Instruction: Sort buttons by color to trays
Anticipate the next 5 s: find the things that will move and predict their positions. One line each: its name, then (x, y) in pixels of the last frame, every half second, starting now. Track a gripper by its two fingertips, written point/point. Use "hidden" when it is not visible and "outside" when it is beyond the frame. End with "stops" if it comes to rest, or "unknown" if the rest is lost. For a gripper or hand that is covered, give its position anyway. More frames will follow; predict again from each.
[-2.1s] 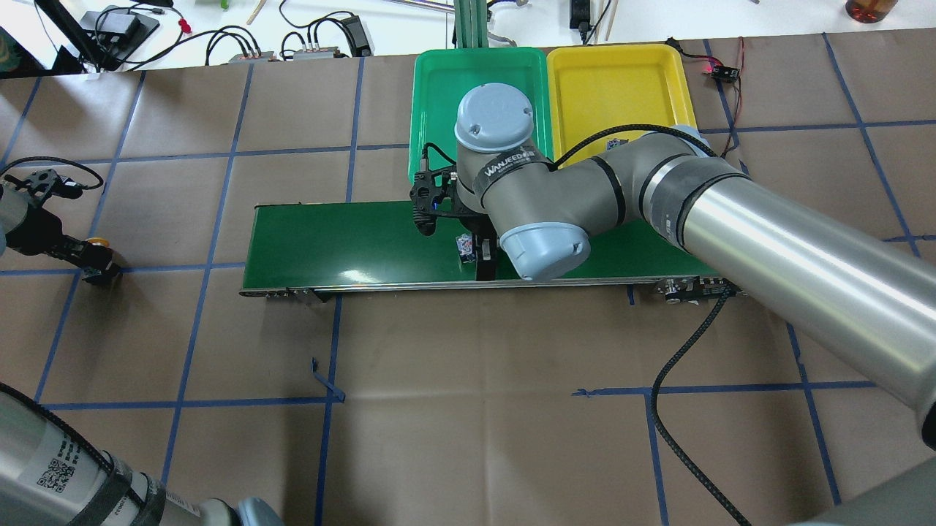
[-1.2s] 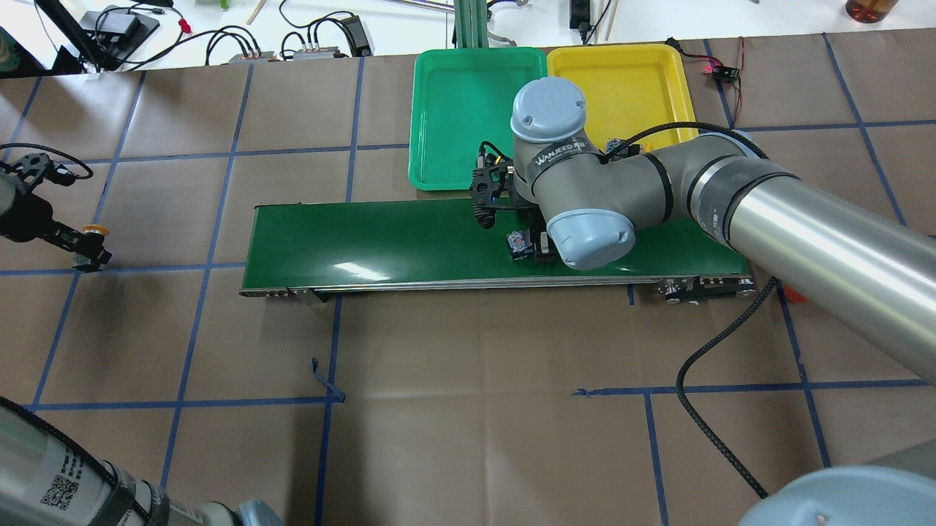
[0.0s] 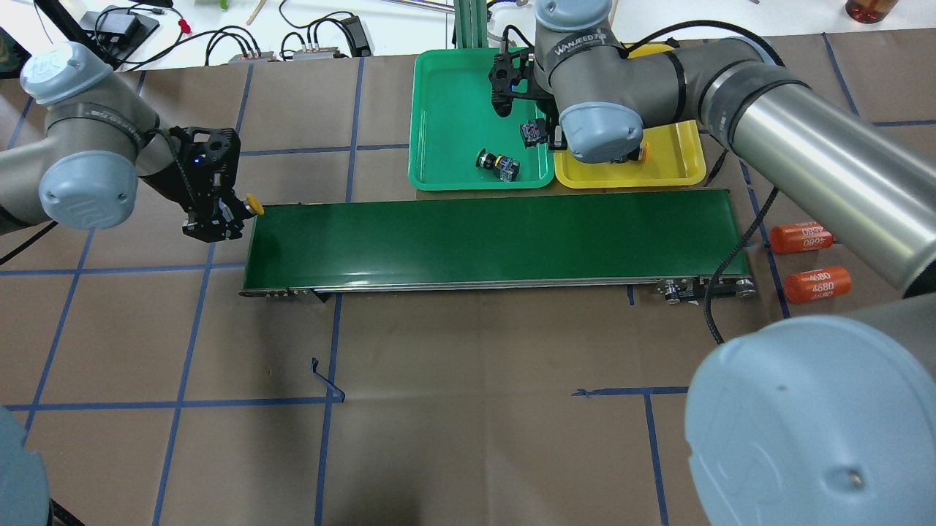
green push button: (544, 133) (506, 126) (502, 127) (500, 129) (500, 129) (500, 129) (500, 129) (500, 129) hidden hidden hidden
yellow push button: (235, 213) (288, 230) (292, 234) (299, 239) (320, 245) (350, 244) (379, 243) (407, 242) (438, 241) (467, 244) (497, 243)
robot's left gripper: (241, 213)/(238, 237) (292, 232)/(284, 257) (296, 236)/(288, 261) (299, 238)/(291, 263) (295, 222)/(282, 269) (272, 209)/(266, 259) (253, 194)/(257, 245) (233, 178)/(276, 212) (234, 156)/(305, 161) (225, 158)/(299, 154) (223, 149)/(298, 144)
robot's right gripper: (554, 144)/(555, 121) (522, 121)/(526, 87) (524, 123)/(531, 77) (549, 176)/(554, 131) (568, 230)/(565, 181) (567, 227)/(561, 176) (554, 237)/(549, 186) (518, 252)/(518, 201) (481, 267)/(485, 216) (476, 269)/(478, 219) (500, 263)/(495, 214)

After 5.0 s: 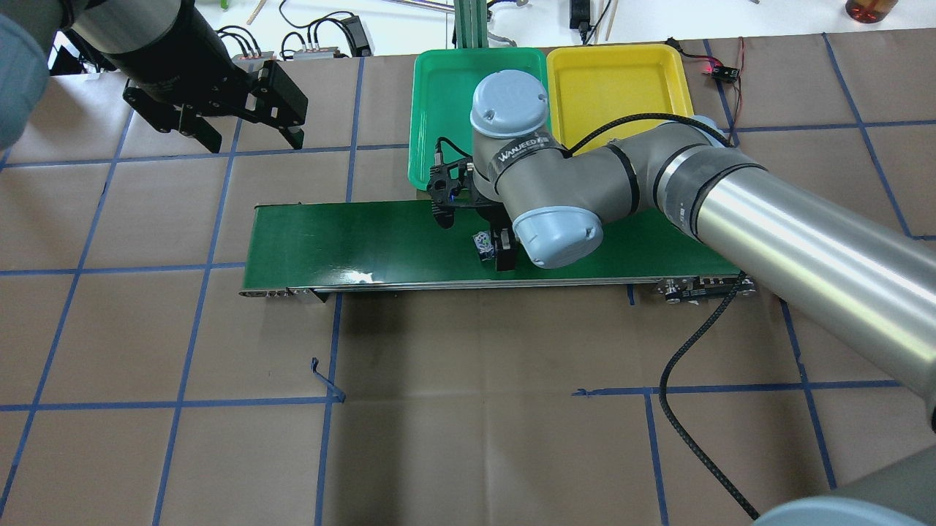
yellow push button: (497, 243) (528, 238) (557, 214) (592, 179) (616, 129) (617, 107) (610, 115) stops
robot's left gripper: (223, 148)/(298, 144) (222, 140)/(297, 135) (223, 138)/(298, 134) (222, 138)/(296, 134) (222, 138)/(296, 134) (222, 137)/(296, 133) (220, 136)/(294, 132) (211, 135)/(286, 130) (213, 136)/(287, 131) stops
robot's right gripper: (500, 263)/(495, 214) (530, 250)/(526, 210) (560, 231)/(559, 209) (597, 188)/(595, 165) (635, 127)/(633, 106) (624, 108)/(624, 77) (641, 101)/(640, 57) (658, 129)/(677, 92) (653, 162)/(716, 149) (655, 198)/(734, 200) (657, 164)/(734, 167)

